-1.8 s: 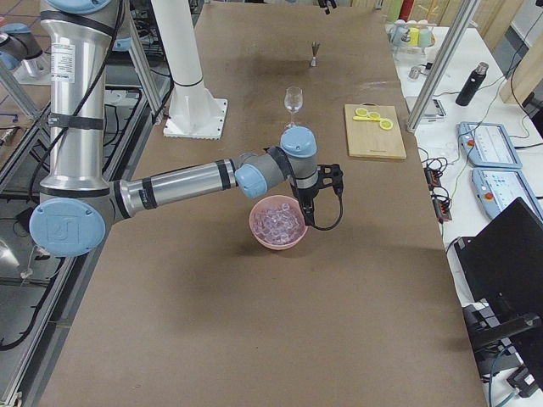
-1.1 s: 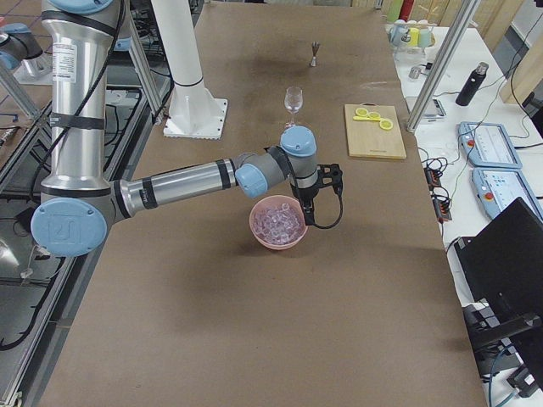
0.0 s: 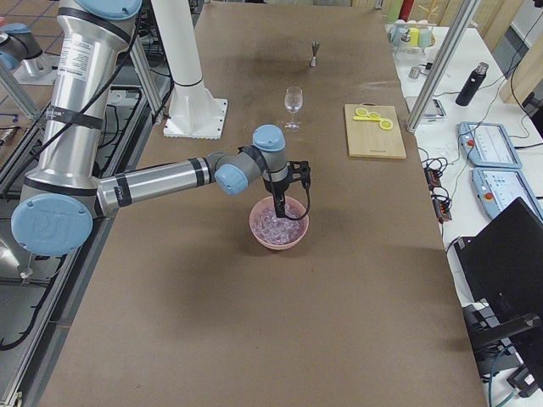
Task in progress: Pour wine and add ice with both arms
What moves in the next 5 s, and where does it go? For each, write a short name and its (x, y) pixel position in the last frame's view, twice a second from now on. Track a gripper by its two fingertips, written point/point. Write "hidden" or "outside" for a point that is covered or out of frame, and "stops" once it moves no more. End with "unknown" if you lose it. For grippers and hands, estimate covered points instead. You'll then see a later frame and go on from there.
clear ice cube: (278, 223) (278, 223) (278, 223) (278, 223) (278, 223) (278, 223) (278, 214) (295, 180) (312, 143) (308, 119) (302, 106)
robot's right gripper: (280, 196)/(282, 217) (276, 200)/(278, 219) (279, 205)/(281, 223) (278, 209)/(280, 225) (278, 212)/(279, 227) (278, 216)/(278, 224) (278, 209)/(279, 215) (294, 180)/(296, 186) (311, 138)/(312, 144) (305, 108)/(305, 113) (295, 93)/(295, 98)

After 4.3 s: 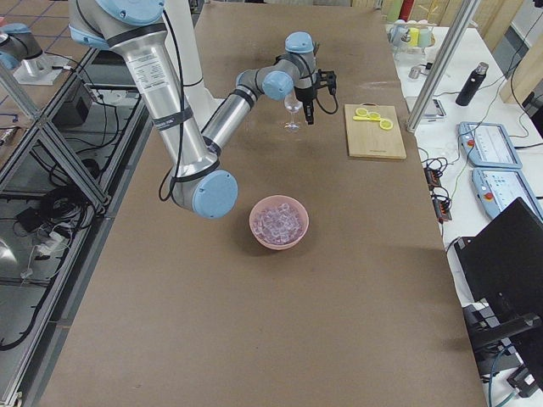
clear ice cube: (311, 125) (304, 111) (298, 98) (293, 88) (293, 88) (294, 90) (294, 91) (294, 92) (294, 95) (294, 100) (294, 106)
robot's left gripper: outside/(310, 0) outside/(309, 1) outside/(309, 2) outside/(309, 2) outside/(307, 2) outside/(307, 2) outside/(307, 2) outside/(307, 2) outside/(308, 2) outside/(305, 6) (306, 1)/(303, 7)
robot's right gripper: (310, 119)/(310, 124) (298, 98)/(298, 103) (295, 87)/(295, 92) (293, 85)/(293, 89) (293, 86)/(293, 90) (294, 87)/(294, 91) (297, 82)/(295, 93) (297, 79)/(295, 93) (300, 79)/(298, 93) (313, 91)/(313, 106) (324, 121)/(327, 139)

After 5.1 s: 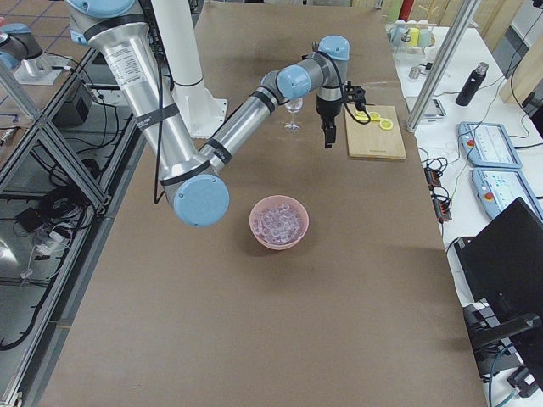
robot's right gripper: (323, 131)/(327, 149) (308, 184)/(316, 205) (282, 234)/(287, 259) (278, 255)/(282, 281) (279, 256)/(284, 282) (280, 260)/(285, 287) (282, 272)/(288, 298) (279, 264)/(284, 290) (273, 260)/(275, 288) stops

